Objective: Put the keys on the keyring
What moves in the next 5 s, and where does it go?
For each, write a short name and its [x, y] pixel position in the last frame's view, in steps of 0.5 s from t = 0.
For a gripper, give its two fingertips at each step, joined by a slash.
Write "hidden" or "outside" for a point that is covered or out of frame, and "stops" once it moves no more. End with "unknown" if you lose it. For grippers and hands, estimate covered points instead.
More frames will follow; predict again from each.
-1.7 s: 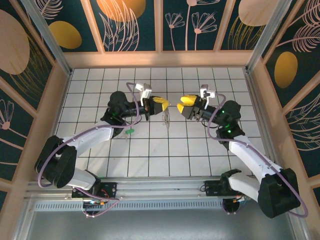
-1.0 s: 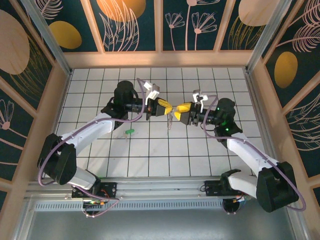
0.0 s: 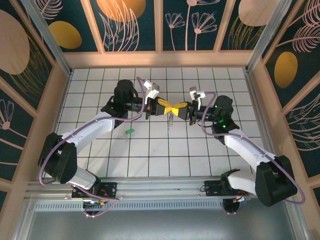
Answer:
robot's left gripper: [171, 108]/[171, 108] [170, 102]/[171, 106] [161, 94]/[165, 100] [162, 97]/[165, 102] [165, 99]/[166, 104] [165, 99]/[166, 104] [166, 100]/[167, 105] [167, 102]/[167, 105] [167, 104]/[167, 104] [169, 103]/[169, 103] [170, 105]/[170, 105]
robot's right gripper: [173, 109]/[173, 109] [173, 106]/[173, 106] [175, 104]/[175, 104] [177, 102]/[177, 102] [174, 104]/[174, 104] [172, 105]/[172, 105] [171, 105]/[171, 105] [170, 105]/[170, 105] [170, 105]/[170, 105] [178, 103]/[181, 97] [184, 99]/[193, 97]

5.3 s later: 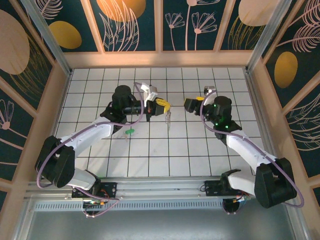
robot's left gripper: [170, 106]/[170, 106] [171, 107]/[171, 107] [171, 109]/[171, 109] [171, 110]/[171, 110] [171, 110]/[171, 110] [171, 109]/[171, 109] [171, 109]/[171, 109] [163, 98]/[165, 102] [161, 101]/[163, 106] [163, 104]/[164, 109] [164, 103]/[164, 109]
robot's right gripper: [186, 99]/[196, 98] [182, 104]/[187, 101] [179, 112]/[181, 107] [176, 111]/[177, 108] [173, 110]/[174, 109] [173, 110]/[173, 109] [172, 110]/[172, 110] [175, 106]/[175, 106] [176, 105]/[176, 105] [172, 107]/[172, 107] [169, 108]/[169, 108]

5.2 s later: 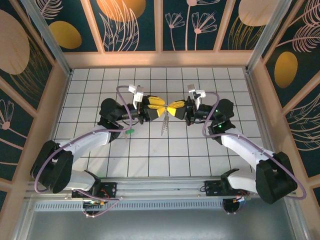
metal keyring holder with rings: [165, 121] [167, 121] [166, 121] [169, 119] [170, 120] [170, 123] [169, 123] [170, 121] [174, 120] [174, 120] [168, 121]
robot's left gripper: [165, 103]/[165, 108] [166, 106]/[166, 108] [167, 107]/[167, 107] [169, 106]/[169, 106] [170, 107]/[170, 107] [170, 111]/[170, 111] [170, 111]/[170, 111] [163, 97]/[165, 102] [163, 100]/[164, 104] [166, 103]/[166, 108] [166, 104]/[166, 108]
robot's right gripper: [169, 108]/[169, 108] [168, 108]/[168, 108] [169, 108]/[169, 106] [176, 112]/[178, 106] [175, 115]/[177, 109] [173, 114]/[174, 108] [171, 112]/[171, 112] [175, 108]/[175, 108] [177, 107]/[177, 107] [173, 107]/[173, 107] [171, 108]/[171, 108]

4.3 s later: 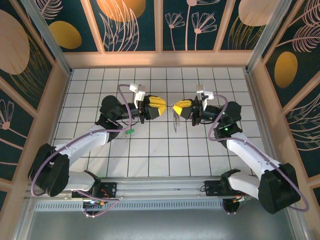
metal keyring holder with rings: [176, 119] [170, 121] [165, 122] [165, 122] [166, 121] [171, 123] [171, 125] [168, 125] [169, 123] [174, 119] [176, 117]
robot's left gripper: [165, 103]/[166, 107] [166, 104]/[166, 108] [167, 104]/[167, 108] [168, 108]/[168, 108] [171, 107]/[171, 107] [172, 109]/[172, 109] [172, 111]/[172, 111] [172, 112]/[172, 112] [172, 111]/[172, 111] [164, 94]/[167, 100] [166, 102]/[166, 107]
robot's right gripper: [175, 106]/[175, 106] [171, 108]/[171, 108] [170, 109]/[170, 109] [169, 108]/[169, 108] [175, 113]/[177, 106] [174, 117]/[176, 110] [174, 115]/[175, 109] [174, 113]/[174, 110] [173, 112]/[173, 112] [176, 107]/[176, 107] [179, 103]/[179, 103]

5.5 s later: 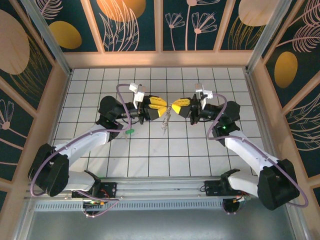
metal keyring holder with rings: [166, 119] [170, 119] [171, 121] [167, 121] [169, 118] [171, 125] [171, 125] [171, 125] [173, 120] [175, 118] [171, 119]
robot's left gripper: [166, 104]/[166, 109] [167, 105]/[167, 110] [168, 108]/[168, 109] [168, 108]/[168, 109] [171, 106]/[171, 106] [171, 112]/[171, 112] [171, 114]/[171, 114] [168, 109]/[168, 113] [161, 101]/[163, 105] [165, 101]/[165, 105] [166, 102]/[166, 106]
robot's right gripper: [173, 105]/[173, 105] [171, 105]/[171, 105] [170, 106]/[170, 106] [172, 107]/[172, 102] [179, 110]/[181, 103] [176, 116]/[177, 109] [172, 115]/[173, 111] [174, 111]/[174, 111] [177, 107]/[177, 107] [177, 104]/[177, 104] [173, 106]/[173, 106]

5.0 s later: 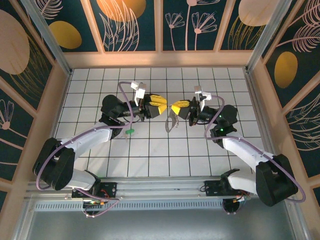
robot's left gripper: [167, 102]/[166, 106] [169, 104]/[168, 109] [170, 106]/[170, 108] [172, 107]/[172, 107] [172, 109]/[172, 109] [172, 113]/[172, 113] [172, 112]/[172, 112] [167, 99]/[169, 104] [166, 96]/[167, 101] [169, 99]/[169, 103] [169, 100]/[170, 105]
robot's right gripper: [173, 106]/[173, 106] [172, 106]/[172, 106] [172, 106]/[172, 106] [176, 108]/[177, 102] [175, 114]/[178, 108] [174, 113]/[176, 107] [173, 112]/[173, 112] [175, 106]/[175, 106] [178, 102]/[178, 102] [178, 102]/[178, 101] [175, 103]/[175, 103]

